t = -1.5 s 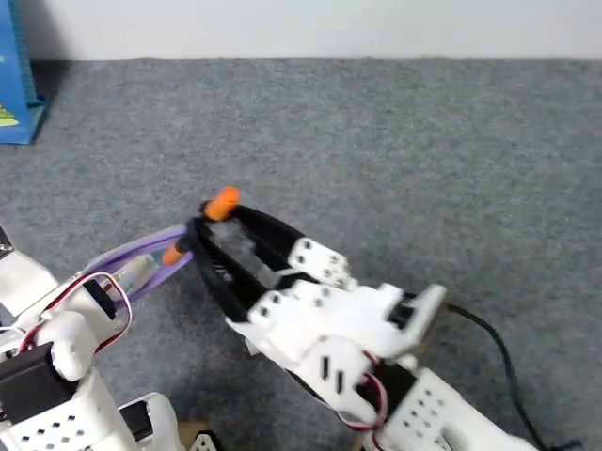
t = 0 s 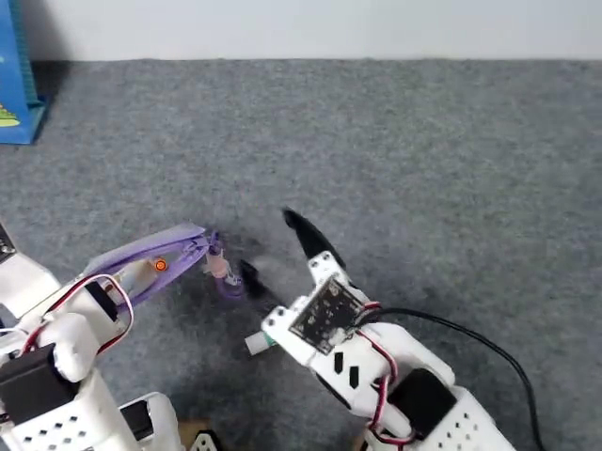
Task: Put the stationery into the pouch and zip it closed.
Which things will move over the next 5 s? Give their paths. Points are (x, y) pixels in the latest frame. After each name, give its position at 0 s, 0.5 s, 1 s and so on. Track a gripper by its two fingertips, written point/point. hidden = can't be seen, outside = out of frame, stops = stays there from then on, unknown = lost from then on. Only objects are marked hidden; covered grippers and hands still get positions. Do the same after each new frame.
green and white glue stick: (278, 334) hidden hidden hidden hidden hidden hidden hidden (160, 263) (144, 251) (141, 243)
right gripper: (241, 261)/(284, 209) (245, 289)/(283, 243) (249, 318)/(281, 278) (254, 341)/(280, 308) (263, 346)/(280, 318) (265, 343)/(277, 324) (248, 331)/(262, 312) (176, 291)/(192, 265) (122, 263)/(140, 233) (110, 248)/(130, 222) (113, 237)/(136, 215)

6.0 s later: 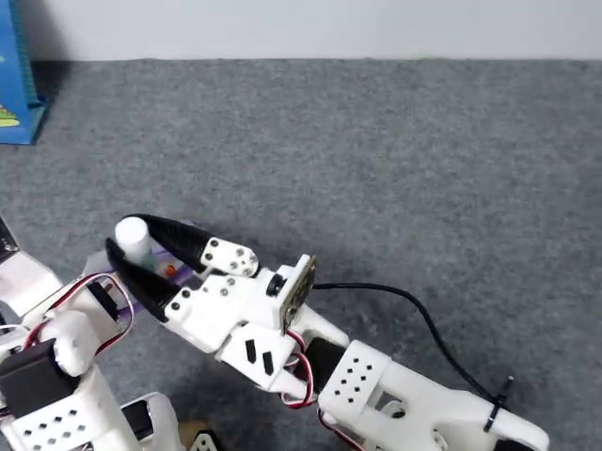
orange and black marker: (168, 270) (171, 269) (173, 269) (166, 273) (156, 274) (156, 274) (156, 274) (156, 274) (156, 274) hidden hidden
green and white glue stick: (138, 246) (138, 245) (144, 242) hidden (140, 278) (140, 278) (140, 278) (140, 278) (140, 278) hidden hidden
left gripper: (105, 287)/(113, 293) (105, 287)/(113, 293) (105, 287)/(113, 293) (105, 287)/(113, 293) (105, 287)/(113, 293) (105, 287)/(113, 293) (105, 287)/(113, 293) (105, 287)/(113, 293) (106, 288)/(114, 295) (78, 278)/(119, 262) (49, 268)/(125, 229)
right gripper: (107, 240)/(126, 217) (108, 238)/(126, 217) (126, 239)/(146, 217) (162, 238)/(174, 220) (209, 241)/(229, 224) (229, 272)/(268, 242) (209, 279)/(244, 252) (204, 274)/(238, 241) (214, 266)/(230, 245) (208, 253)/(225, 232) (203, 241)/(219, 219)

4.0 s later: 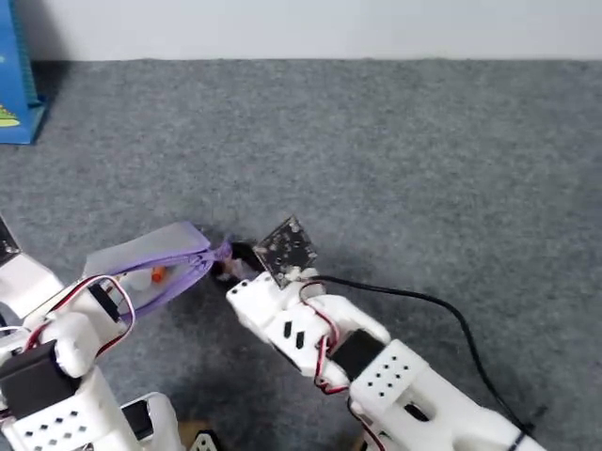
purple mesh zipper pouch: (146, 269) (148, 264) (150, 260) (154, 251) (161, 237) (189, 223) (250, 218) (310, 212) (315, 204) (320, 194) (316, 183)
green and white glue stick: (140, 278) hidden hidden hidden (156, 245) (179, 228) (232, 224) (284, 220) (288, 213) (293, 207) hidden
left gripper: (106, 288)/(114, 295) (78, 278)/(119, 262) (49, 268)/(125, 229) (58, 281)/(151, 248) (79, 278)/(171, 267) (97, 247)/(182, 249) (139, 241)/(226, 247) (181, 235)/(270, 244) (232, 238)/(305, 273) (268, 227)/(322, 262) (277, 216)/(307, 231)
right gripper: (214, 266)/(230, 245) (208, 253)/(225, 232) (203, 241)/(219, 219) (209, 224)/(227, 202) (225, 221)/(243, 200) (250, 236)/(268, 215) (285, 239)/(302, 218) (321, 241)/(337, 222) (324, 236)/(341, 216) (330, 230)/(348, 211) (329, 227)/(347, 209)

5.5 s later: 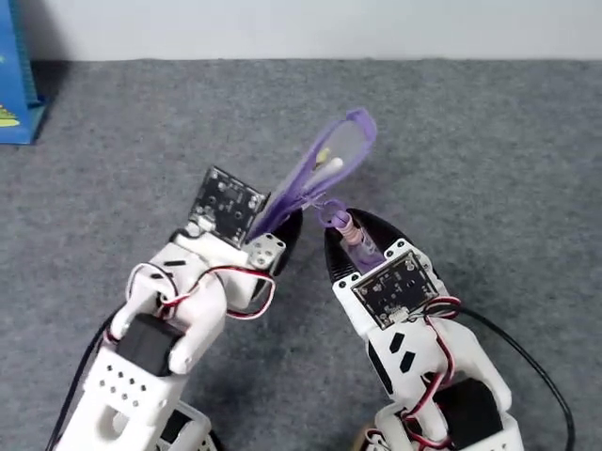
purple mesh zipper pouch: (310, 179) (303, 172) (297, 179) (306, 201) (332, 188) (323, 206) (299, 245) (289, 305) (298, 334) (301, 339) (300, 327)
orange and black marker: hidden hidden hidden hidden (318, 195) hidden hidden (288, 351) hidden hidden hidden
green and white glue stick: hidden hidden hidden hidden (300, 209) (316, 244) (305, 287) (295, 336) (306, 359) (312, 364) (309, 350)
left gripper: (282, 202)/(299, 209) (281, 200)/(295, 205) (273, 204)/(284, 207) (250, 233)/(259, 236) (224, 249)/(238, 254) (194, 248)/(255, 267) (179, 250)/(259, 276) (172, 263)/(253, 293) (182, 275)/(259, 315) (200, 286)/(255, 321) (220, 305)/(253, 331)
right gripper: (329, 227)/(347, 210) (331, 218)/(350, 204) (338, 202)/(358, 187) (378, 172)/(399, 153) (413, 159)/(434, 146) (355, 157)/(377, 140) (322, 190)/(344, 166) (305, 256)/(322, 228) (316, 307)/(330, 273) (318, 318)/(332, 283) (311, 294)/(326, 262)

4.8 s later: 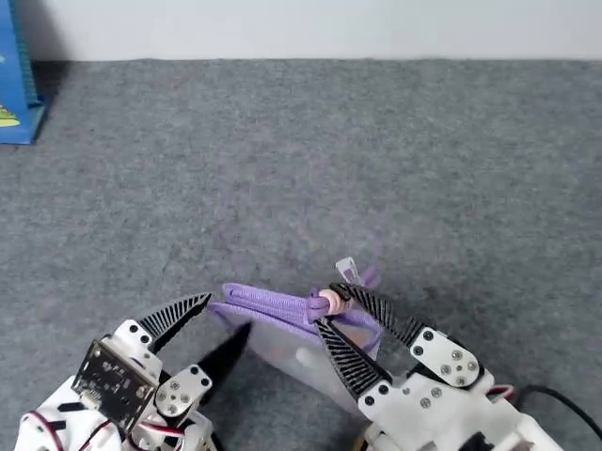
purple mesh zipper pouch: (301, 340) (297, 308) (299, 312) (296, 320) (294, 321) (295, 311) (289, 300) (253, 285) (224, 273) stops
orange and black marker: hidden (303, 318) (303, 325) hidden hidden hidden (290, 316) (257, 299) (229, 285) (222, 287) (222, 287)
green and white glue stick: (315, 365) (301, 329) (299, 335) (297, 342) (296, 344) (297, 340) (292, 334) (266, 320) (245, 309) stops
left gripper: (212, 293)/(251, 322) (233, 322)/(255, 343) (214, 307)/(270, 357) (220, 294)/(278, 341) (225, 286)/(275, 326) (227, 288)/(257, 312) (218, 286)/(239, 297) (163, 268)/(222, 279) (115, 254)/(189, 263) (105, 260)/(117, 259) (137, 283)/(148, 283)
right gripper: (317, 319)/(331, 285) (303, 256)/(319, 227) (309, 270)/(325, 240) (309, 290)/(323, 257) (326, 289)/(340, 258) (366, 256)/(385, 233) (402, 230)/(431, 213) (419, 227)/(476, 215) (429, 227)/(495, 221) (411, 242)/(420, 243) (393, 277)/(400, 274)

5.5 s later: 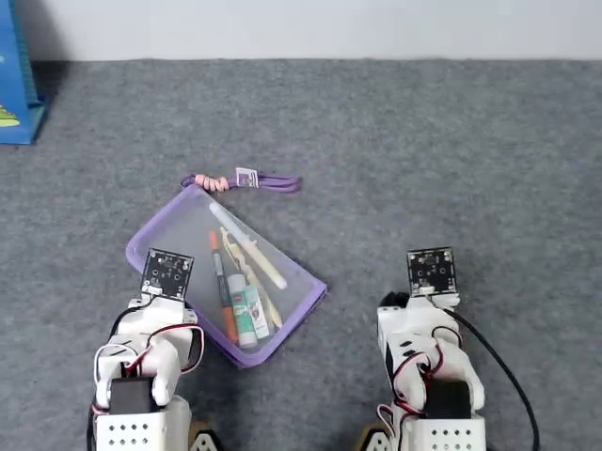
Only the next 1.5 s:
right gripper: (387, 297)/(394, 293) (384, 327)/(391, 323) stops

